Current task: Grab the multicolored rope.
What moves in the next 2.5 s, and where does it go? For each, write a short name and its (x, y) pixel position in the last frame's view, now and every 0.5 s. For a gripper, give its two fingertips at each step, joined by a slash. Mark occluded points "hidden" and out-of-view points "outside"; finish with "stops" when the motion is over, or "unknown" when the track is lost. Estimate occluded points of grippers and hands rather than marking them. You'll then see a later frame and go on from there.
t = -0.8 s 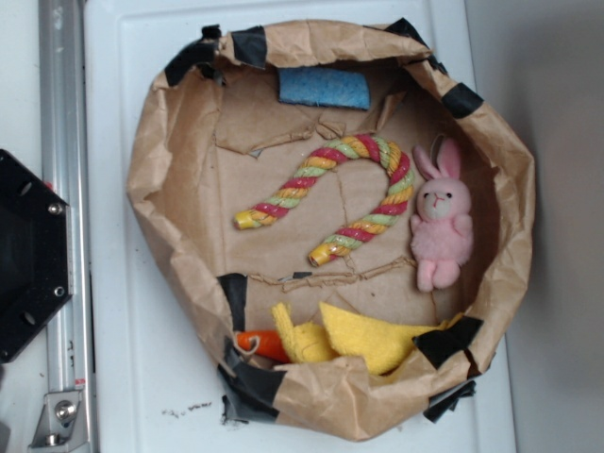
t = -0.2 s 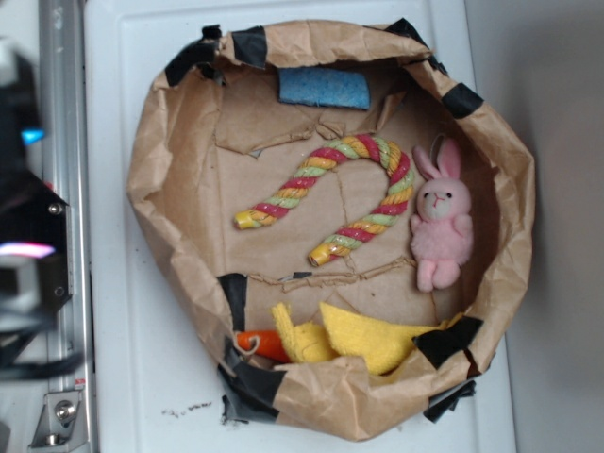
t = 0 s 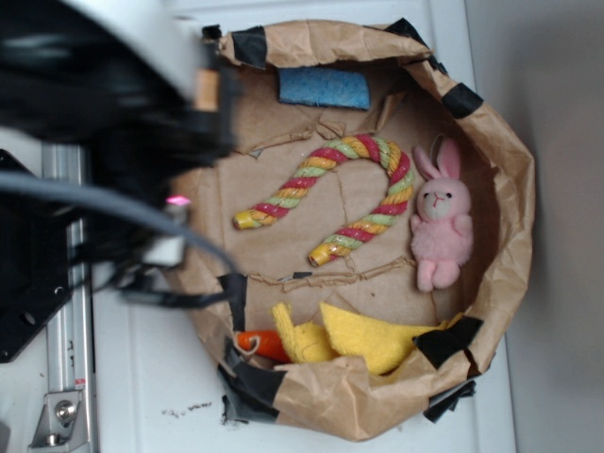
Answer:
multicolored rope: (337, 193) (337, 193) (334, 197) (326, 207) (318, 217) (311, 225)
robot gripper: (184, 175)/(203, 94) (292, 175)/(313, 110) (353, 177)/(375, 122) (345, 180)/(365, 131) (337, 184)/(355, 140) (330, 187)/(347, 147)

